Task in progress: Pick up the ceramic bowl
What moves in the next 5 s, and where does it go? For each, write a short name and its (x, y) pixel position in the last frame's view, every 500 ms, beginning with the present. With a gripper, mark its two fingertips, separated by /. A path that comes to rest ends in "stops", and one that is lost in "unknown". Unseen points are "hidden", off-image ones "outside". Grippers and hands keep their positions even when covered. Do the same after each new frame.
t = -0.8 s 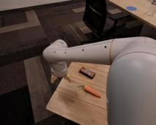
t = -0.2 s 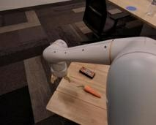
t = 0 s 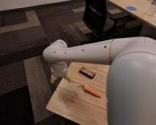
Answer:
robot's right gripper: (54, 82)/(70, 80) (54, 82)/(70, 80) (54, 82)/(70, 80) (54, 82)/(70, 80) (54, 82)/(70, 80) (64, 79)/(79, 78) (81, 82)/(96, 78) (83, 83)/(98, 79) (98, 88)/(113, 85) (106, 94)/(119, 89) (109, 92)/(122, 87)

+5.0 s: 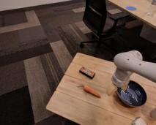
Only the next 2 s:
dark blue ceramic bowl: (132, 93) (132, 93) (131, 91) (131, 89) (130, 88)
robot's right gripper: (109, 92)/(122, 87) (113, 94)/(125, 88) (117, 96)/(123, 92) (120, 91)/(120, 90) (122, 83)/(123, 83)

